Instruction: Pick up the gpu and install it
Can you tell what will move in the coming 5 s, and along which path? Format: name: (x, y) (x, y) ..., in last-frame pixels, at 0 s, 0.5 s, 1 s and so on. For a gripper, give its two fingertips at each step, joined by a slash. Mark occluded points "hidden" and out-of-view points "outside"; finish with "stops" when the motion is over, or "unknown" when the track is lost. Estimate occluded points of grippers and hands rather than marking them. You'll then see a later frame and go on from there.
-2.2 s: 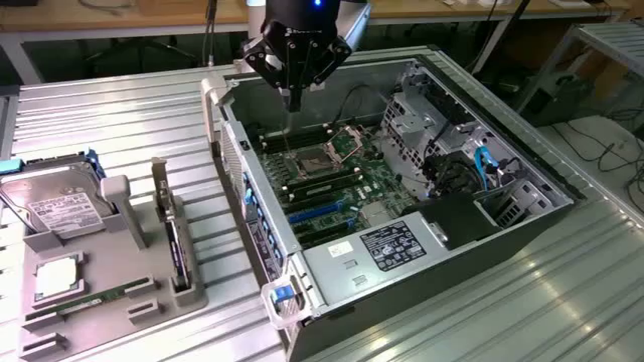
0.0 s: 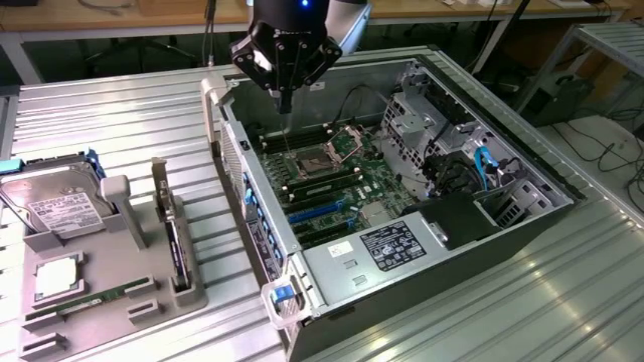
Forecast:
gripper: (284, 109)/(283, 109) (282, 109)/(281, 109) (279, 110)/(279, 110) (278, 110)/(277, 110) (276, 111)/(275, 111) (274, 111)/(274, 111) (272, 111)/(272, 111) (271, 112)/(271, 112) stops

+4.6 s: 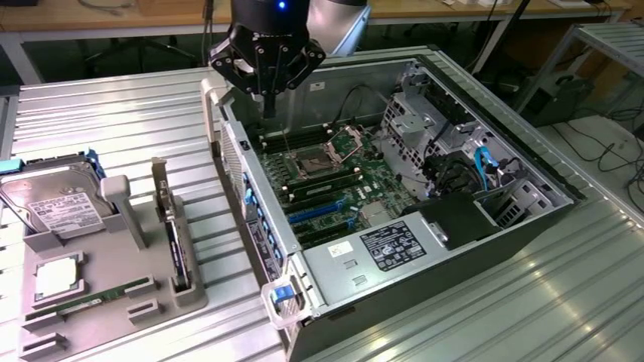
gripper: (268, 113)/(268, 113) (267, 113)/(267, 113) (266, 113)/(265, 113) (264, 114)/(264, 114) (263, 114)/(263, 114) (262, 115)/(261, 115) (261, 115)/(260, 115) (260, 115)/(259, 116) stops

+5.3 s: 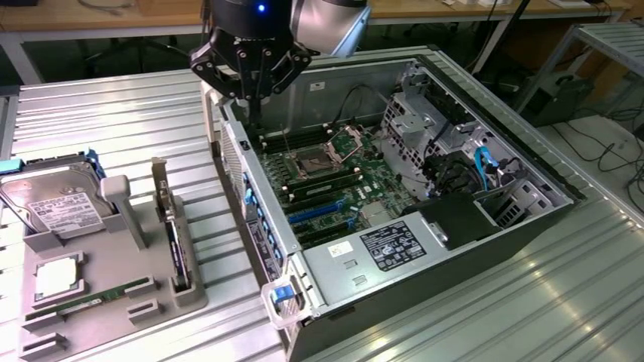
gripper: (254, 118)/(253, 118) (252, 119)/(251, 119) (248, 121)/(247, 121) (242, 125)/(241, 125) (237, 126)/(236, 126) (231, 129)/(230, 129) (226, 132)/(225, 132) (221, 133)/(220, 134) (215, 136)/(214, 136) (209, 139)/(209, 139) (203, 141)/(203, 141)

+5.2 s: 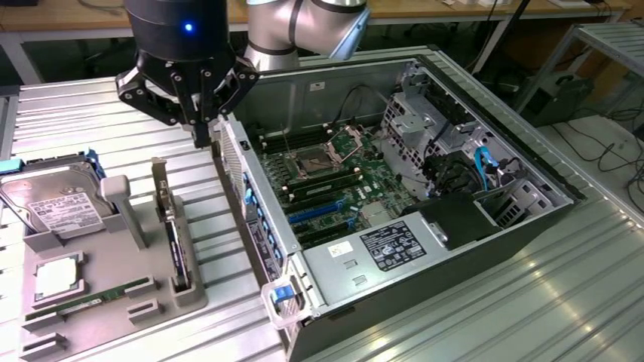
gripper: (201, 142)/(200, 143) (192, 146)/(192, 146) (184, 150)/(183, 151) (176, 154)/(175, 155) (169, 158)/(169, 158) (161, 162)/(161, 162) (154, 164)/(154, 164) (147, 167)/(146, 167) (139, 170)/(139, 171) (132, 173)/(132, 173) (132, 173)/(131, 173)

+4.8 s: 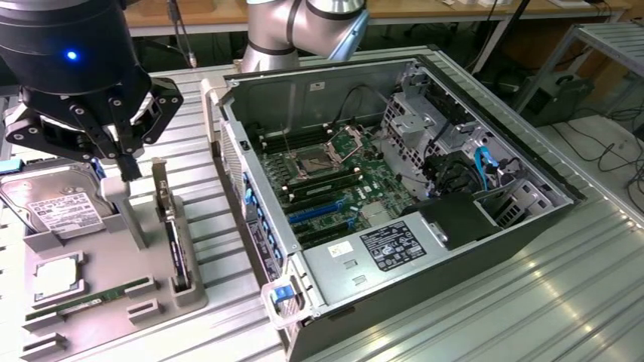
gripper: (132, 173)/(131, 173) (132, 173)/(131, 173) (132, 173)/(131, 173) (138, 171)/(125, 175) (153, 165)/(108, 179) (161, 160)/(96, 181) (162, 160)/(96, 180) (164, 162)/(98, 180) (167, 164)/(102, 181) (171, 168)/(107, 183) (174, 173)/(112, 188)

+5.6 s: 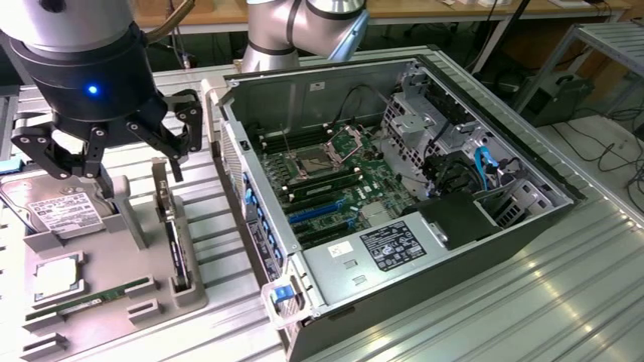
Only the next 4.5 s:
gripper: (175, 176)/(114, 191) (176, 179)/(115, 194) (177, 181)/(115, 196) (178, 186)/(118, 201) (180, 192)/(121, 207) (180, 195)/(123, 210) stops

